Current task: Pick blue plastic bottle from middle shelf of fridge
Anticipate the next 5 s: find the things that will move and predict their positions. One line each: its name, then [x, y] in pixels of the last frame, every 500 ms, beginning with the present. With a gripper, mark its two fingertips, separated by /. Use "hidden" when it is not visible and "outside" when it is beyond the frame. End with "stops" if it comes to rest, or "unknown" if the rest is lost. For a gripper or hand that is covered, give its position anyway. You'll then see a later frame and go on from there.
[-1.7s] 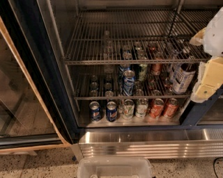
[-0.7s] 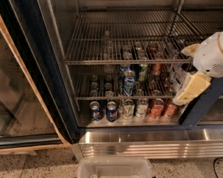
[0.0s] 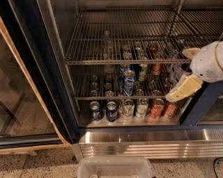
robot gripper: [167, 98]/[183, 52] [164, 99]/[182, 55] [160, 103]/[183, 63] [156, 107]/[183, 71] [156, 107]/[185, 73] [159, 109]/[190, 76] [158, 110]/[191, 78] [157, 109]/[191, 81] [156, 108]/[195, 88] [156, 107]/[195, 88] [157, 101]/[197, 86]

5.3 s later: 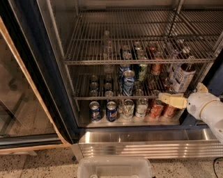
robot gripper: [160, 96]/[199, 84] [160, 95]/[199, 83] [162, 89]/[198, 80] [165, 82]/[202, 74] [166, 79]/[203, 73] [166, 79]/[202, 74] [166, 81]/[200, 76] [167, 81]/[199, 77] [167, 81]/[198, 77] stops

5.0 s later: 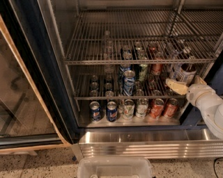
robot gripper: [167, 81]/[197, 76] [166, 81]/[197, 76] [166, 79]/[197, 75] [166, 77]/[197, 74] [166, 75]/[198, 72] [169, 72]/[195, 71] [172, 72]/[192, 71] [172, 72]/[192, 71] [172, 73]/[192, 72] [172, 75]/[193, 74] [172, 77]/[193, 76]

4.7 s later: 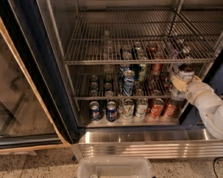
plastic bottle with blue label: [183, 81] [182, 81] [183, 82] [183, 82] [184, 83] [184, 83] [184, 82] [185, 82] [186, 83] [184, 83] [177, 83]
robot gripper: [172, 76]/[193, 75] [172, 77]/[193, 76] [173, 78]/[193, 77] [174, 78]/[194, 77] [175, 78]/[194, 78] [175, 78]/[195, 78] [175, 78]/[195, 78] [175, 78]/[195, 78] [176, 78]/[196, 78] [174, 79]/[194, 78] [168, 79]/[187, 77]

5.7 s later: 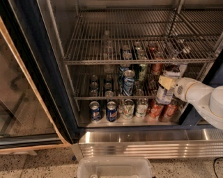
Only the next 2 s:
plastic bottle with blue label: [168, 83] [172, 87] [176, 90] [185, 93] [197, 94]
robot gripper: [160, 79]/[177, 75] [163, 81]/[181, 80] [168, 84]/[185, 84] [176, 87]/[196, 89] [187, 88]/[208, 92]

